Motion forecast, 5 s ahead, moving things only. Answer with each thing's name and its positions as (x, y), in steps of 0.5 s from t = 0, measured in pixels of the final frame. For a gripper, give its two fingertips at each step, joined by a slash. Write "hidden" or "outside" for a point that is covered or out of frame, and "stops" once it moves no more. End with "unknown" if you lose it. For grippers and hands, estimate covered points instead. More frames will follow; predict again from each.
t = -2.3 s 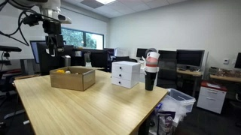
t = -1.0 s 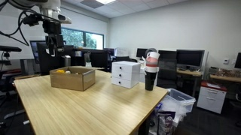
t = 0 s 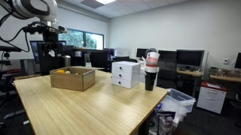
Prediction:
brown cardboard box: (73, 78) (73, 78) (73, 78) (73, 78) (73, 78) (73, 78) (73, 78) (70, 78) (66, 76) (61, 72) (59, 70)
yellow, brown and white block stack: (63, 72) (63, 72) (63, 72) (63, 72) (63, 72) (63, 72) (63, 72) (60, 72) (56, 70) (54, 66) (54, 65)
gripper: (58, 60)/(48, 60) (62, 63)/(51, 61) (61, 68)/(51, 67) (62, 68)/(51, 67) (60, 69)/(49, 69) (59, 72)/(48, 72) (57, 74)/(50, 73) (53, 73)/(51, 73) (48, 71)/(47, 71) (44, 65)/(42, 64) (42, 60)/(41, 59)

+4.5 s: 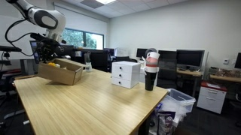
brown cardboard box: (61, 72) (59, 70) (58, 69) (58, 69) (58, 70) (59, 69) (61, 68) (65, 66) (68, 65) (70, 65) (73, 65)
yellow, brown and white block stack: (54, 66) (54, 65) (54, 64) (54, 64) (54, 64) (56, 63) (58, 63) (63, 62) (65, 62) (66, 62) (68, 63)
orange and yellow toy block: hidden hidden hidden hidden hidden hidden hidden (72, 69) (73, 69) (75, 68) (77, 68)
flat brown packet: hidden hidden hidden hidden hidden hidden hidden (73, 69) (74, 69) (77, 68) (79, 68)
yellow toy blocks: hidden hidden hidden hidden hidden hidden hidden (62, 59) (63, 59) (65, 60) (67, 61)
gripper: (44, 65)/(42, 64) (42, 60)/(40, 59) (42, 60)/(41, 60) (41, 61)/(40, 60) (41, 62)/(40, 62) (42, 62)/(41, 61) (46, 58)/(45, 57) (52, 55)/(51, 54) (54, 54)/(53, 53) (55, 54)/(54, 53) (58, 58)/(57, 57)

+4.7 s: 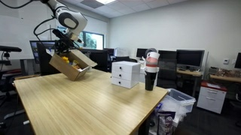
brown cardboard box: (71, 65) (75, 65) (78, 66) (81, 67) (83, 67) (85, 66) (87, 66) stops
yellow, brown and white block stack: (67, 62) (70, 63) (72, 65) (75, 67) (75, 68) (76, 68) (78, 69) (80, 70) stops
orange and yellow toy block: (76, 68) (79, 69) (81, 69) (84, 70) (84, 71) (84, 71) (86, 72) (88, 72) (88, 73) (87, 73) (86, 74)
flat brown packet: (78, 67) (81, 68) (84, 68) (87, 68) (88, 68) (89, 68) (91, 69) stops
yellow toy blocks: (66, 60) (68, 62) (70, 64) (73, 67) (74, 67) (75, 68) (77, 68) (79, 69) (78, 69) stops
blue toy: (71, 64) (74, 65) (77, 66) (80, 67) (81, 67) (82, 67) (84, 68) stops
gripper: (58, 55)/(57, 54) (61, 60)/(59, 59) (65, 63)/(64, 63) (65, 66)/(64, 66) (65, 67)/(64, 67) (68, 67)/(67, 66) (71, 68)/(70, 68) stops

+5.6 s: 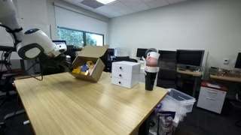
brown cardboard box: (88, 65) (87, 64) (86, 65) (84, 67) (81, 67) (78, 66) (79, 65) (80, 65) (84, 67) (83, 68) (82, 69)
yellow, brown and white block stack: (79, 72) (78, 73) (70, 79) (62, 86) (58, 89) stops
orange and yellow toy block: (85, 74) (85, 75) (87, 78) (88, 81) (89, 84) (90, 86) stops
flat brown packet: (91, 69) (90, 70) (89, 72) (88, 74) (84, 79) (79, 84) (78, 84) (79, 84) (77, 84) stops
yellow toy blocks: (77, 70) (77, 71) (77, 73) (78, 76) (76, 77) (73, 77) (73, 77) (74, 77) (77, 76) stops
blue toy: (84, 68) (84, 69) (83, 71) (82, 72) (80, 73) (78, 73) (78, 73) (80, 73) (81, 73) hidden hidden
gripper: (72, 69)/(71, 69) (71, 70)/(71, 70) (71, 75)/(70, 75) (70, 81)/(67, 80) (69, 81)/(61, 80) (65, 80)/(57, 79) (66, 80)/(57, 79) (68, 81)/(59, 80) (72, 80)/(63, 80) (69, 67)/(60, 69) (60, 57)/(50, 59)

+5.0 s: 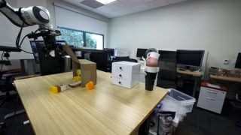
brown cardboard box: (82, 69) (83, 69) (83, 68) (83, 68) (82, 69) (79, 73) stops
gripper: (60, 57)/(50, 59) (64, 54)/(55, 55) (68, 47)/(59, 48) (69, 43)/(59, 44) (69, 41)/(60, 42) (70, 40)/(61, 41) (76, 50)/(67, 50) (82, 59)/(74, 59) (82, 59)/(75, 59) (80, 60)/(75, 60) (77, 60)/(75, 60)

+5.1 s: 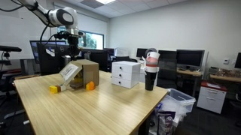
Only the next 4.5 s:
brown cardboard box: (81, 74) (79, 74) (78, 75) (76, 76) (75, 78) (77, 77) (82, 77) (87, 78) stops
yellow, brown and white block stack: (58, 89) (57, 89) (55, 90) (51, 91) (48, 92) stops
orange and yellow toy block: (90, 86) (91, 87) (92, 87) (93, 88) (94, 88) (94, 88) (95, 90) stops
yellow toy blocks: (78, 78) (77, 79) (72, 82) (65, 86) (60, 90) stops
gripper: (75, 61)/(74, 60) (71, 61)/(71, 61) (65, 65)/(65, 65) (63, 73)/(62, 73) (64, 75)/(61, 74) (70, 71)/(64, 70) (77, 68)/(69, 66) (86, 68)/(78, 68) (77, 68)/(69, 69) (76, 69)/(67, 71)

